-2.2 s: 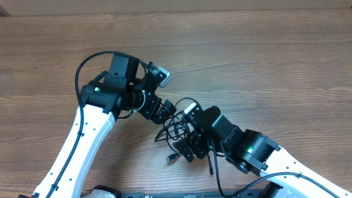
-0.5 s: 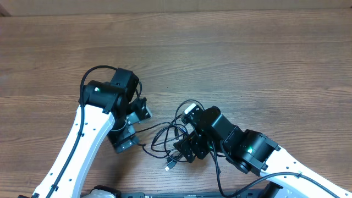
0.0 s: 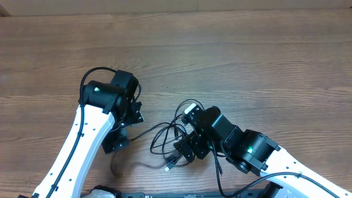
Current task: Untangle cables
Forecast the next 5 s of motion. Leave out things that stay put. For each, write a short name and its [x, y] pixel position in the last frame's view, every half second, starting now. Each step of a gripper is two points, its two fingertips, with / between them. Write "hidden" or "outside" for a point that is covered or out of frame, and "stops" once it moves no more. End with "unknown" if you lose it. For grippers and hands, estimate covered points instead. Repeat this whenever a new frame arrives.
black cable with slim silver plug: [158, 147] [158, 146] [158, 146] [158, 146] [158, 146] [158, 146] [159, 146] [162, 143] [180, 119] [205, 74] [201, 98]
thin black USB-A cable: [180, 140] [180, 140] [180, 140] [180, 140] [180, 140] [180, 140] [180, 139] [182, 136] [194, 109] [223, 58] [209, 87]
robot's left gripper: [100, 119]/[112, 147] [141, 99]/[152, 125] [147, 92]/[164, 113] [145, 90]/[166, 105] [131, 84]/[156, 90] stops
robot's right gripper: [177, 145]/[197, 125] [177, 145]/[197, 126] [172, 140]/[197, 140] [169, 139]/[191, 148] [170, 138]/[188, 153] [169, 139]/[184, 151] [171, 138]/[183, 148] [178, 144]/[178, 144] [190, 111]/[190, 111] [216, 79]/[216, 79] [214, 91]/[214, 91]

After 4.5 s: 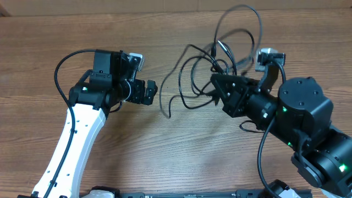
black cable with slim silver plug: [205, 74] [201, 98] [197, 111] [188, 115] [180, 116] [174, 114] [162, 119] [151, 128] [151, 128] [149, 130] [147, 131]
thin black USB-A cable: [223, 58] [209, 87] [200, 101] [191, 104] [183, 106] [177, 106] [171, 110] [165, 125] [159, 140] [159, 142] [158, 143]
robot's left gripper: [131, 84]/[156, 89] [131, 84]/[156, 89] [145, 86]/[167, 94] [166, 91]/[177, 114] [166, 84]/[177, 110] [136, 80]/[160, 93] [103, 83]/[132, 86] [86, 92]/[115, 87] stops
robot's right gripper: [216, 79]/[216, 79] [214, 91]/[214, 91] [205, 95]/[205, 95] [198, 97]/[198, 97] [188, 107]/[188, 107] [188, 114]/[188, 114] [190, 119]/[190, 119] [191, 117]/[191, 117] [190, 122]/[209, 114] [189, 123]/[214, 113] [188, 120]/[214, 112]

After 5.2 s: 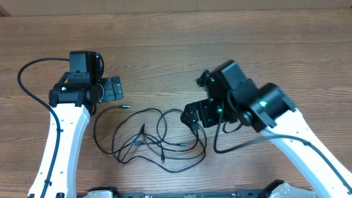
black cable with slim silver plug: [147, 131] [147, 131] [147, 131] [147, 131] [149, 130] [150, 131] [157, 109] [164, 87] [172, 73] [184, 69] [188, 66]
robot's left gripper: [87, 93]/[116, 88] [87, 93]/[116, 88] [87, 93]/[116, 88] [87, 93]/[116, 88] [87, 93]/[116, 88] [87, 93]/[116, 88] [87, 93]/[116, 88] [87, 93]/[116, 88] [87, 91]/[116, 86] [113, 76]/[139, 75] [138, 73]/[154, 95]
robot's right gripper: [185, 120]/[210, 112] [181, 147]/[201, 129] [178, 158]/[191, 140] [179, 158]/[186, 139] [186, 151]/[186, 151] [189, 150]/[189, 150] [168, 111]/[168, 111] [179, 73]/[179, 73] [216, 53]/[216, 53] [227, 42]/[227, 42] [233, 40]/[233, 40]

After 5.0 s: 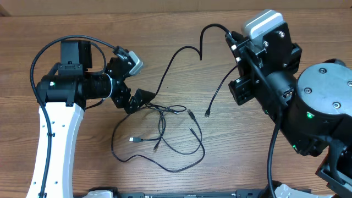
black cable with slim silver plug: [188, 66] [184, 71] [187, 73] [185, 78] [184, 67] [191, 46] [199, 34] [201, 30] [197, 40] [195, 43] [181, 51]
thin black USB-A cable: [158, 140] [158, 140] [158, 140] [158, 139] [157, 135] [153, 121] [152, 111] [155, 110] [156, 112] stops
robot's left gripper: [138, 73]/[154, 95] [150, 76]/[161, 100] [151, 72]/[163, 94] [151, 74]/[162, 93] [145, 65]/[145, 66] [119, 28]/[119, 28] outside outside [105, 62]/[105, 62] [140, 55]/[140, 55] [98, 51]/[98, 51]
robot's right gripper: [233, 40]/[233, 40] [223, 48]/[223, 48] [223, 52]/[223, 52] [223, 52]/[223, 52] [231, 50]/[231, 50] [278, 44]/[278, 44] [300, 45]/[300, 45] [293, 43]/[293, 43] [285, 42]/[285, 42] [291, 41]/[291, 41] [283, 37]/[283, 37]

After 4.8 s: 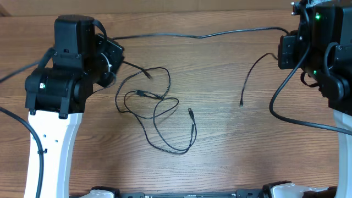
black cable with slim silver plug: [195, 41] [159, 66] [151, 63] [151, 64] [151, 64] [151, 64] [151, 64] [152, 64] [162, 63] [194, 65] [214, 58]
robot's left gripper: [116, 53]/[116, 52] [74, 52]/[74, 52] [70, 52]/[70, 52] [70, 52]/[70, 52] [71, 49]/[71, 49] [74, 49]/[74, 49] [77, 49]/[77, 49] [77, 49]/[77, 49] [78, 49]/[78, 49] [94, 47]/[95, 47] [139, 42]/[139, 42]
robot's right gripper: [290, 41]/[290, 41] [309, 30]/[309, 30] [288, 46]/[302, 46] [257, 69]/[271, 70] [227, 82]/[242, 83] [211, 93]/[225, 93] [210, 97]/[221, 99] [215, 100]/[215, 100] [236, 95]/[236, 95] [289, 96]/[289, 96] [300, 86]/[300, 86]

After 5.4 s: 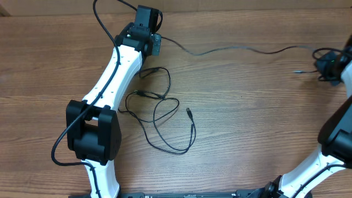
black cable with slim silver plug: [231, 52] [245, 43] [259, 48] [264, 48] [265, 56] [266, 64] [267, 73] stops
robot's left gripper: [146, 41]/[146, 41] [161, 32]/[161, 32] [177, 47]/[177, 47] [183, 41]/[183, 41] [193, 53]/[193, 53] [196, 59]/[196, 59] [192, 50]/[204, 70] [190, 55]/[201, 75] [188, 61]/[199, 81] [193, 62]/[203, 82] [192, 51]/[203, 72]
robot's right gripper: [322, 69]/[322, 69] outside outside outside outside outside outside outside outside outside outside

